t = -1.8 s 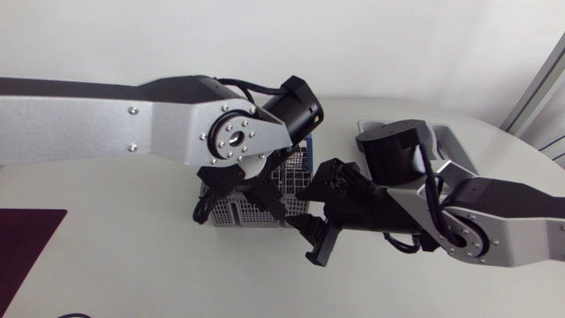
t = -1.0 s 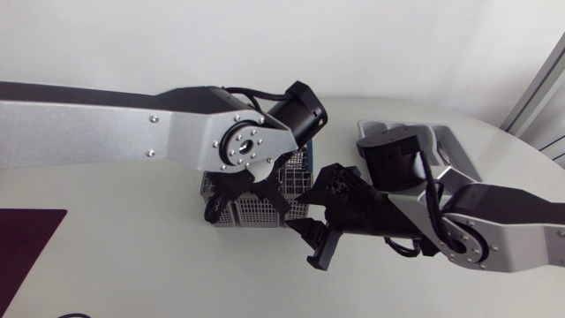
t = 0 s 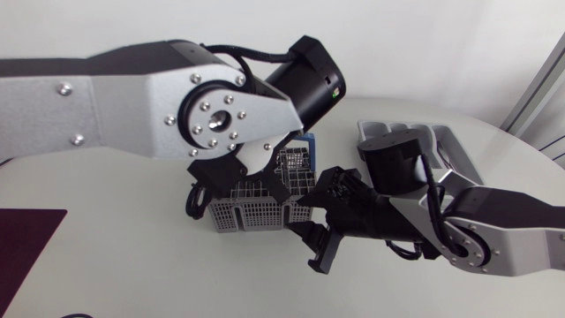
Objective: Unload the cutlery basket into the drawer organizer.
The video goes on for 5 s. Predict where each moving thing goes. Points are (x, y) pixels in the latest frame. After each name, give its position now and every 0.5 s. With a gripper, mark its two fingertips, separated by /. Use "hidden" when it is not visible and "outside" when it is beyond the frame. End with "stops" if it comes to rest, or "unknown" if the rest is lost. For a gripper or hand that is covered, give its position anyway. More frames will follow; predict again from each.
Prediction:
small metal spoon: hidden (263, 175) (280, 175) (299, 184) (309, 183) (311, 183) (307, 199) (361, 205) (406, 208) (450, 210) (445, 213)
robot's left gripper: (232, 135)/(260, 174) (226, 111)/(257, 153) (259, 148)/(268, 153) (279, 164)/(288, 168) (283, 165)/(292, 170) (278, 164)/(287, 169) (253, 129)/(294, 143) (214, 134)/(255, 146) (215, 147)/(254, 160) (210, 146)/(248, 161) (208, 146)/(247, 161)
robot's right gripper: (285, 228)/(298, 204) (286, 223)/(299, 199) (321, 206)/(337, 178) (304, 213)/(322, 182) (292, 195)/(306, 176) (299, 187)/(299, 186) (296, 210)/(296, 209) (371, 215)/(371, 215) (419, 218)/(419, 218) (446, 213)/(446, 213) (442, 218)/(442, 210)

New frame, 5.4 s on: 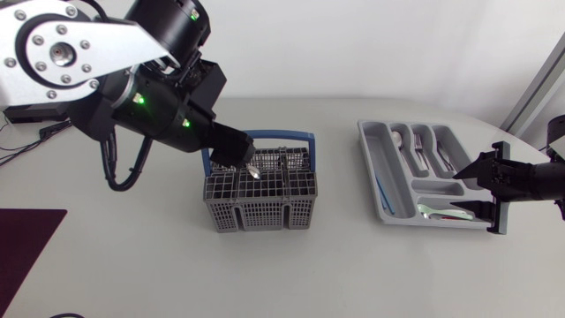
robot's left gripper: (210, 149)/(249, 167) (224, 181)/(263, 191) (232, 185)/(267, 183) (238, 184)/(267, 179) (237, 175)/(267, 168) (244, 178)/(266, 173) (255, 179)/(266, 176) (261, 174)/(268, 172) (256, 162)/(262, 160) (252, 151)/(258, 148) (243, 150)/(250, 148)
robot's right gripper: (448, 207)/(451, 181) (396, 205)/(409, 164) (367, 222)/(381, 178) (366, 225)/(379, 181) (365, 230)/(378, 186) (366, 234)/(379, 190) (366, 235)/(379, 191) (365, 239)/(377, 195) (363, 241)/(375, 194) (363, 248)/(375, 199) (359, 245)/(373, 195)

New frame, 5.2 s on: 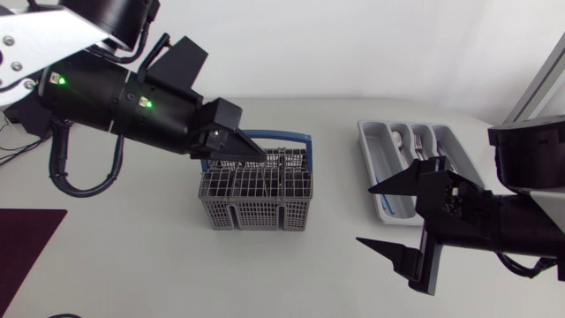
small metal spoon: (263, 175) (291, 218) (305, 230) (311, 230) (317, 233) (342, 214) (383, 200) (424, 199) (443, 208) (440, 214) (438, 211)
robot's left gripper: (261, 166)/(267, 166) (290, 228)/(294, 235) (301, 242)/(303, 251) (310, 240)/(312, 248) (317, 241)/(319, 249) (302, 156)/(324, 174) (253, 138)/(280, 149) (222, 143)/(250, 152) (210, 148)/(238, 156) (209, 147)/(237, 155) (201, 147)/(239, 158)
robot's right gripper: (355, 244)/(369, 193) (321, 256)/(327, 201) (302, 272)/(297, 228) (306, 247)/(305, 238) (306, 246)/(306, 243) (328, 233)/(328, 233) (381, 207)/(381, 207) (430, 197)/(430, 197) (450, 211)/(450, 211) stops

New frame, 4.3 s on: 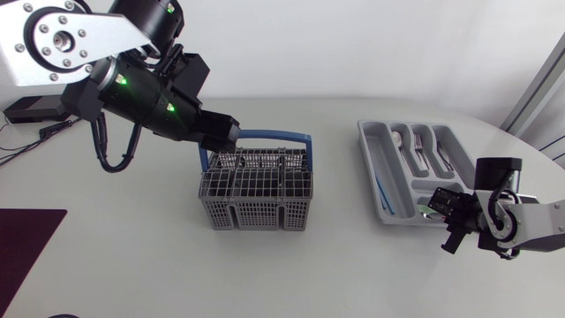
robot's left gripper: (210, 147)/(237, 155) (204, 145)/(242, 157) (200, 151)/(238, 163) (196, 149)/(234, 160) (179, 161)/(217, 172) (194, 176)/(230, 190) (220, 188)/(229, 192) (221, 189)/(226, 191) (219, 181)/(224, 182) (221, 175)/(226, 177) (193, 158)/(198, 160)
robot's right gripper: (451, 212)/(451, 212) (446, 214)/(446, 214) (455, 216)/(455, 216) (458, 218)/(476, 190) (409, 206)/(434, 171) (339, 182)/(345, 174) (303, 188)/(303, 188) (293, 186)/(293, 185) (291, 187)/(291, 187) (293, 183)/(293, 183) (334, 155)/(334, 155)

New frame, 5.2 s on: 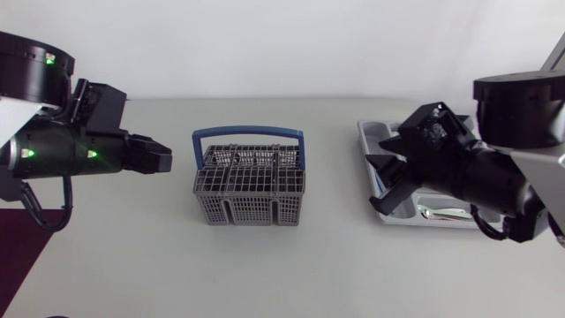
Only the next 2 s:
robot's left gripper: (163, 157)/(180, 162) (97, 156)/(143, 167) (68, 173)/(119, 184) (73, 192)/(123, 197) unknown
robot's right gripper: (365, 159)/(379, 147) (406, 175)/(450, 145) (435, 182)/(490, 158) (441, 194)/(496, 186) unknown

